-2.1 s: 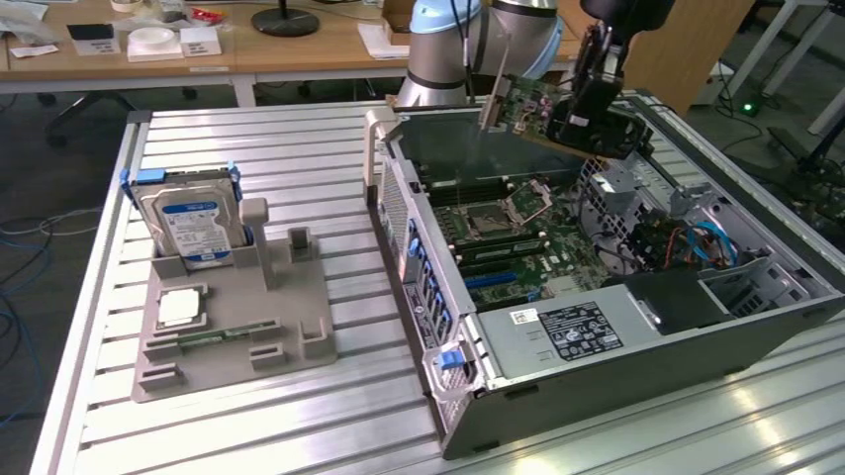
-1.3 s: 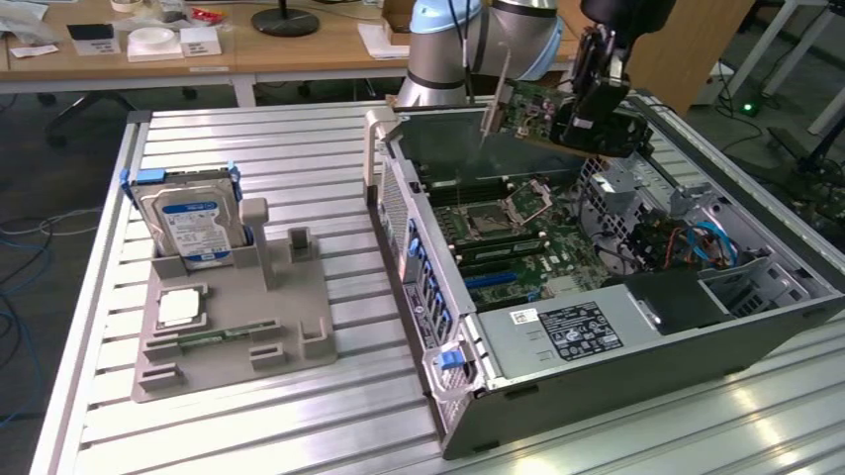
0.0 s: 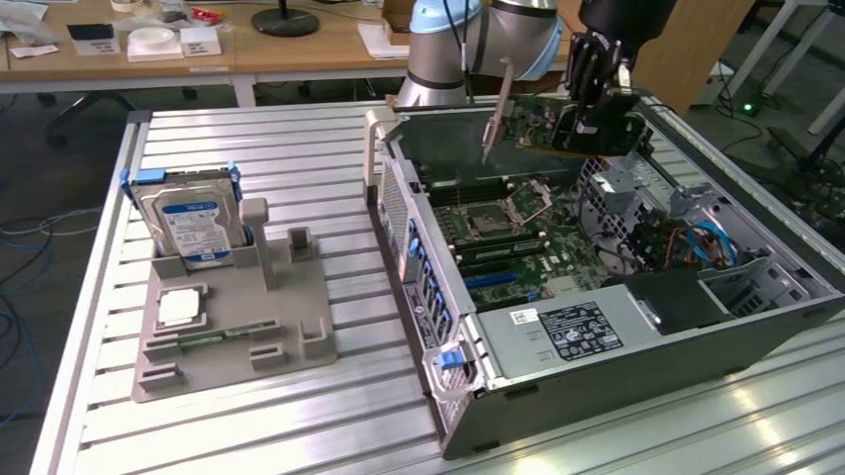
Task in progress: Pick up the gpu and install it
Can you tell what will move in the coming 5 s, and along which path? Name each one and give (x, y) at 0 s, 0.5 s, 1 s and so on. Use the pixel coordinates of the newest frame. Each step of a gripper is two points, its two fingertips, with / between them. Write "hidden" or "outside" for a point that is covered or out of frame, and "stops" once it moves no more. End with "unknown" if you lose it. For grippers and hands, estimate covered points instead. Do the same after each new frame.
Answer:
green graphics card: (569, 125) (569, 128) (569, 131) (568, 135) (567, 139) (566, 144) (565, 149) (562, 154) (559, 159) (556, 164) (552, 169)
gripper: (569, 137)/(573, 147) (568, 139)/(573, 149) (566, 142)/(573, 152) (564, 146)/(571, 156) (562, 148)/(571, 158) (561, 150)/(570, 160) (560, 154)/(569, 163) (559, 158)/(568, 168) (556, 164)/(565, 174) (554, 171)/(561, 181) (551, 177)/(559, 187)

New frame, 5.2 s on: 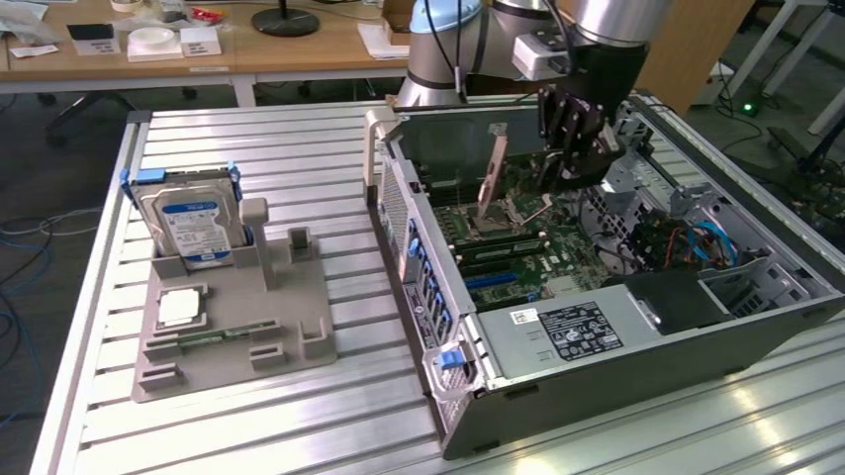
green graphics card: (551, 172) (547, 176) (543, 181) (538, 185) (534, 190) (529, 194) (525, 198) (522, 203) (519, 207) (516, 211) (513, 216)
gripper: (549, 179)/(557, 189) (547, 185)/(554, 195) (544, 190)/(551, 200) (541, 196)/(548, 205) (538, 200)/(544, 210) (531, 202)/(537, 212) (528, 205)/(534, 215) (525, 208)/(532, 218) (526, 211)/(532, 222) (523, 217)/(529, 228) (517, 221)/(523, 232)

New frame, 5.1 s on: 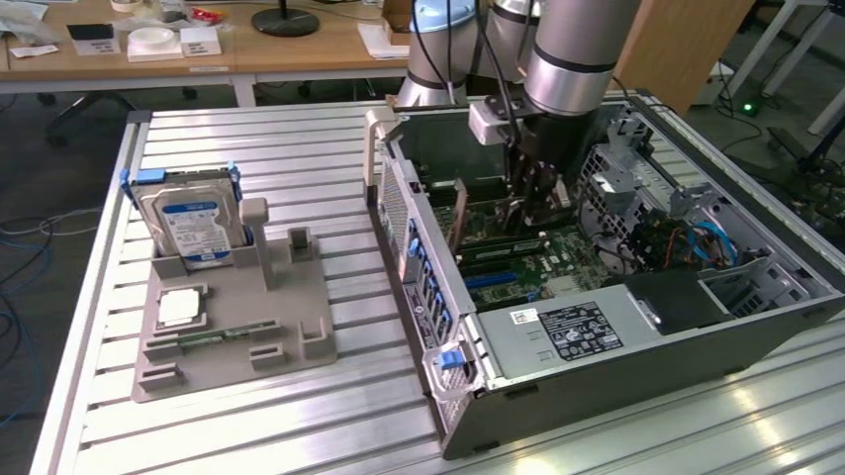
green graphics card: (512, 216) (510, 220) (508, 224) (506, 228) (505, 231) (503, 233) (502, 236) (500, 239) (500, 241) stops
gripper: (517, 222)/(523, 232) (516, 225)/(522, 235) (514, 228)/(520, 239) (510, 232)/(516, 243) (511, 237)/(517, 248) (509, 241)/(515, 252) (506, 244)/(512, 255) (505, 246)/(510, 257) (504, 249)/(510, 260) stops

